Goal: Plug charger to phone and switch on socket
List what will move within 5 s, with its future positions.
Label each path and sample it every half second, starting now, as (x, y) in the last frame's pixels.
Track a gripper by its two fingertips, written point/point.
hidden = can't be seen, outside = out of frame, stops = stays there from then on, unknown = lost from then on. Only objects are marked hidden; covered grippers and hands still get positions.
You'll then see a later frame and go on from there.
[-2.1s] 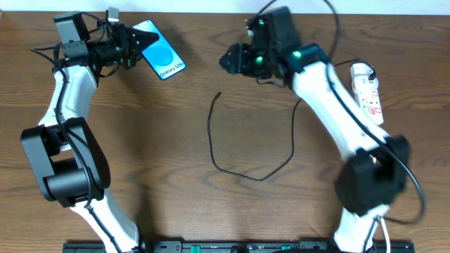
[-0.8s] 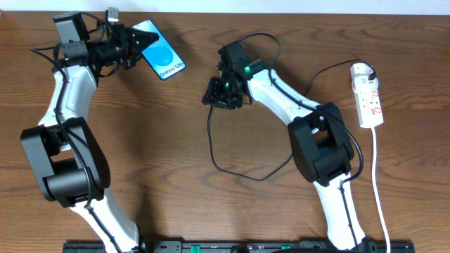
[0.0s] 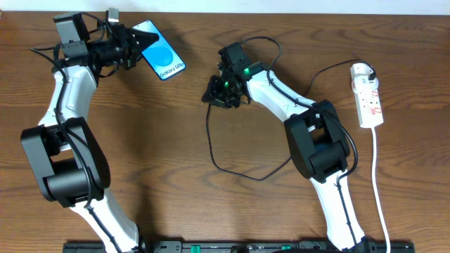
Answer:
blue Galaxy phone: (159, 50) (158, 46) (156, 41) (157, 38) (165, 37) (173, 36) (177, 36) (179, 36) (181, 33) (183, 31) (183, 30)
black charger cable: (292, 137) (293, 136) (294, 135) (295, 133) (294, 132) (293, 131) (292, 130) (291, 129) (290, 127) stops
robot's left gripper: (157, 37)/(157, 36) (157, 37)/(157, 36) (158, 35)/(158, 35) (156, 20)/(156, 19) (163, 20)/(163, 20) (174, 21)/(173, 20) (179, 20)/(179, 20) (182, 21)/(182, 20) (183, 18)/(183, 18) (184, 16)/(184, 15) (184, 14)/(183, 13)
robot's right gripper: (204, 101)/(211, 104) (211, 101)/(211, 101) (208, 99)/(208, 99) (201, 94)/(201, 94) (198, 93)/(198, 93) (201, 91)/(201, 91) (199, 89)/(199, 89) (199, 87)/(199, 87) (200, 84)/(200, 84) (200, 81)/(200, 81) (205, 78)/(205, 78)

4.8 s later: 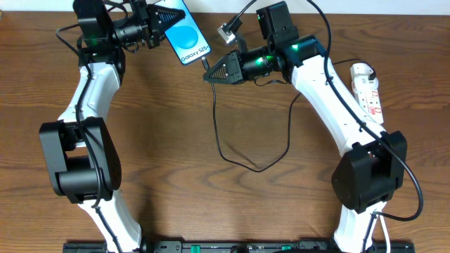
blue Galaxy phone: (183, 30) (183, 30) (186, 28) (187, 27) (187, 27) (187, 28) (187, 29) (189, 30) (192, 30) stops
robot's left gripper: (184, 14)/(183, 13) (184, 14)/(183, 13) (184, 13)/(184, 12) (188, 11)/(188, 11) (187, 10)/(187, 9) (189, 12)/(189, 11) (189, 12)/(189, 11) (190, 13)/(190, 12) (194, 13)/(194, 12) stops

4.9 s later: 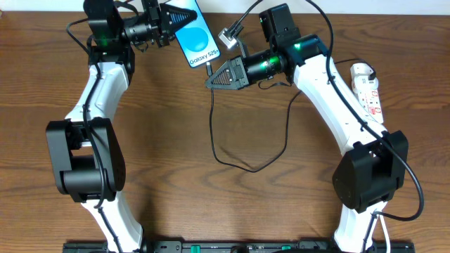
robot's right gripper: (207, 84)/(207, 84) (208, 86)/(208, 86) (204, 88)/(204, 88) (203, 93)/(203, 93) (203, 93)/(203, 93) (207, 90)/(207, 90) (205, 91)/(205, 91) (204, 93)/(204, 93) (204, 93)/(204, 93) (206, 92)/(206, 92) (208, 92)/(208, 92)

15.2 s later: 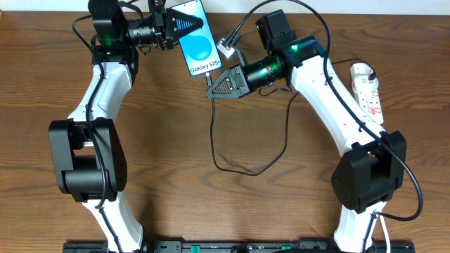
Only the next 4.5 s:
blue Galaxy phone: (196, 38) (196, 38) (195, 37) (193, 36) (190, 37) (201, 62) (210, 88) (212, 102) (211, 105) (208, 106)
black charger cable: (287, 129) (287, 128) (287, 128) (287, 127) (287, 128) (293, 138) (301, 147) (307, 150) stops
robot's left gripper: (202, 22)/(202, 22) (202, 22)/(202, 22) (202, 22)/(202, 22) (200, 21)/(200, 21) (201, 24)/(201, 23) (203, 48)/(203, 47) (207, 82)/(208, 82) (209, 93)/(210, 92) (204, 95)/(219, 82) (190, 100)/(207, 83)
robot's right gripper: (208, 94)/(208, 94) (207, 93)/(207, 93) (207, 92)/(207, 92) (205, 89)/(205, 89) (207, 93)/(211, 93) (244, 77)/(251, 77) (263, 72)/(273, 73) (267, 76)/(279, 77) (269, 78)/(280, 79) (269, 81)/(281, 82)

